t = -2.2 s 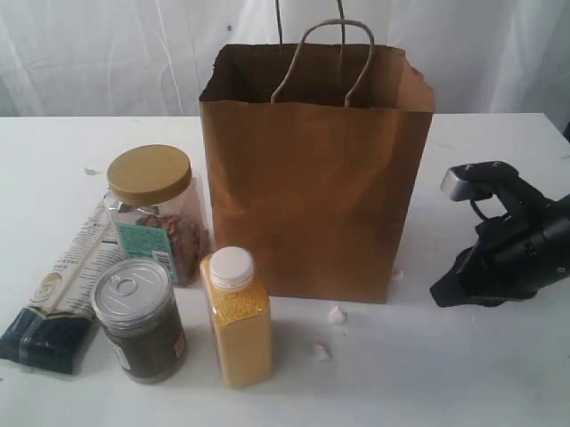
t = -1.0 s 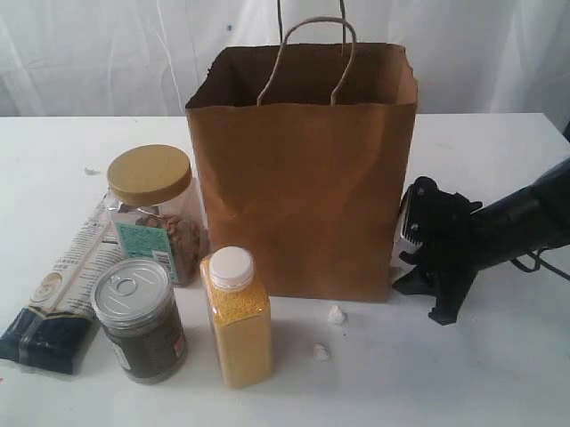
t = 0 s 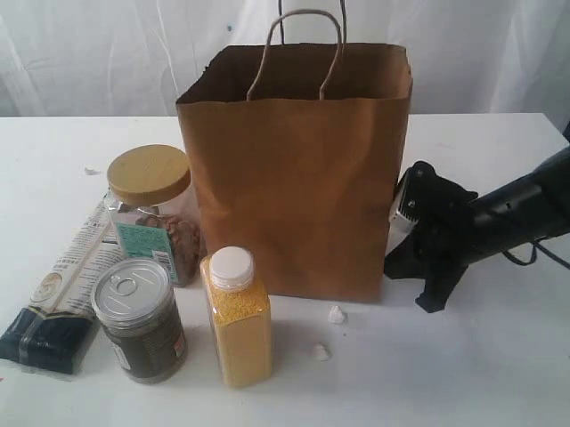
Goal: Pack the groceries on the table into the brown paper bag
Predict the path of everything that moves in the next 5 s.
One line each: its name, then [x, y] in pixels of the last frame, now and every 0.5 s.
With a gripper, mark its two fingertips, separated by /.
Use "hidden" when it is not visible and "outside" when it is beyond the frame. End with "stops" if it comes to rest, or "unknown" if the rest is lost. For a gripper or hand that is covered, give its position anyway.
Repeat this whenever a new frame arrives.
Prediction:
small white garlic clove: hidden hidden [493, 137] [464, 82] [415, 23] [376, 79] [379, 83] hidden hidden hidden hidden
robot's right gripper: [386, 274]/[387, 269] [452, 261]/[455, 258] [490, 186]/[495, 185] [474, 20]/[477, 23] [418, 27]/[421, 29] [375, 81]/[378, 81] [382, 88]/[386, 88] [379, 85]/[392, 84] [426, 14]/[426, 14] outside outside

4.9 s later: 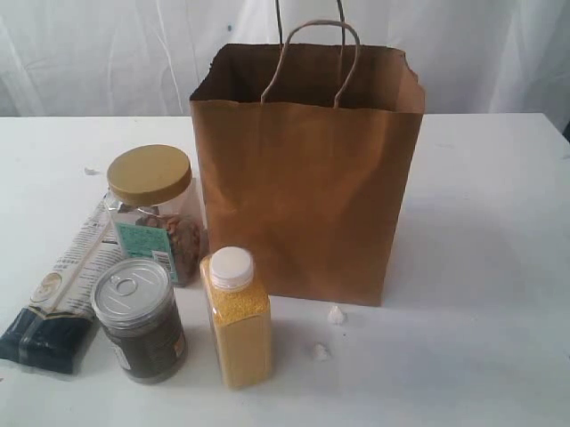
robot's right gripper: outside [474, 240]/[474, 240] [431, 261]/[431, 261] [400, 385]/[408, 377] [318, 364]/[353, 340] [303, 286]/[337, 277] [320, 329]/[350, 318] [326, 319]/[355, 309] [317, 318]/[352, 307] [322, 318]/[344, 312] [322, 335]/[336, 331]

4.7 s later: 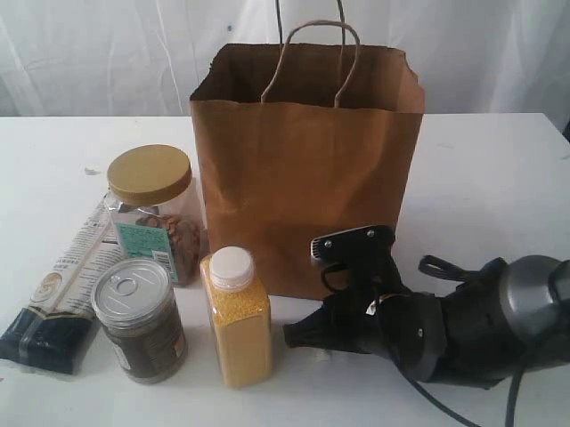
small white garlic clove: hidden hidden hidden hidden hidden [449, 21] [364, 2] hidden hidden hidden hidden
small white garlic clove: [321, 352] [316, 360] [312, 368] stops
robot's right gripper: [327, 316]/[343, 312] [319, 358]/[332, 354] [367, 400]/[378, 396] [374, 375]/[384, 370] outside outside [344, 17]/[353, 20] [333, 64]/[349, 63] [374, 9]/[380, 8] [482, 87]/[482, 87] [413, 291]/[413, 291]

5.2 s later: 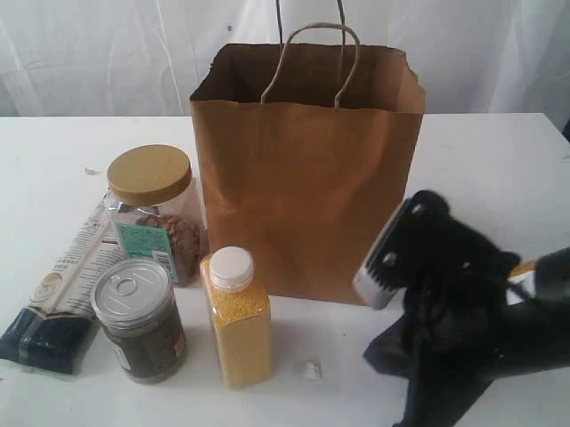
small white garlic clove: [311, 369] hidden hidden hidden hidden hidden [266, 335] [324, 394] hidden hidden hidden
robot's right gripper: [376, 350]/[376, 350] [316, 384]/[318, 380] [293, 356]/[307, 330] [298, 381]/[314, 351] [299, 376]/[311, 356] [303, 385]/[305, 380] [267, 319]/[270, 315] outside outside outside [369, 19]/[372, 17]

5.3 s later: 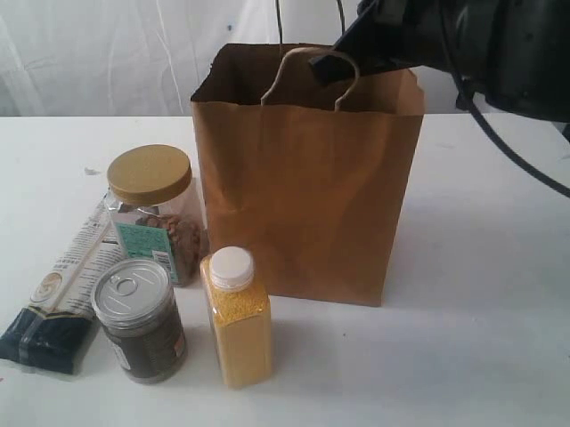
robot's right gripper: [358, 22]/[373, 14] [398, 13]/[409, 8] outside outside [544, 7]/[544, 7] outside outside [515, 253]/[515, 253] [252, 287]/[252, 287] [207, 320]/[267, 270] [203, 291]/[270, 263]

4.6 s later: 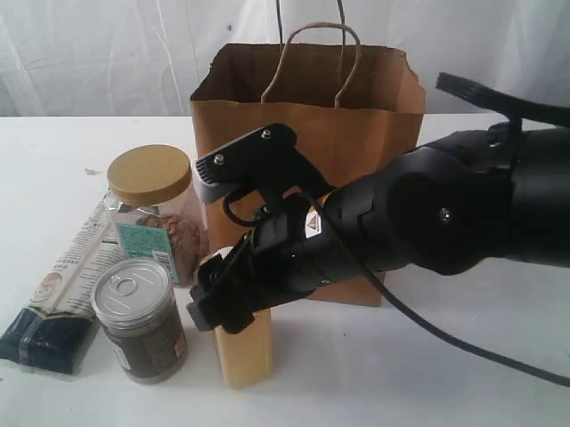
yellow grain bottle with white cap: [238, 318] [239, 318] [244, 318] [266, 326] [321, 344] [408, 312] [493, 218] [477, 121] [354, 0] [347, 25] [340, 50]
robot's right gripper: [200, 303]/[263, 258] [199, 288]/[266, 261] [209, 323]/[270, 296] [237, 333]/[281, 306] [280, 350]/[323, 314] [362, 341]/[412, 310] [511, 186]/outside [549, 20]/outside outside outside [281, 1]/outside

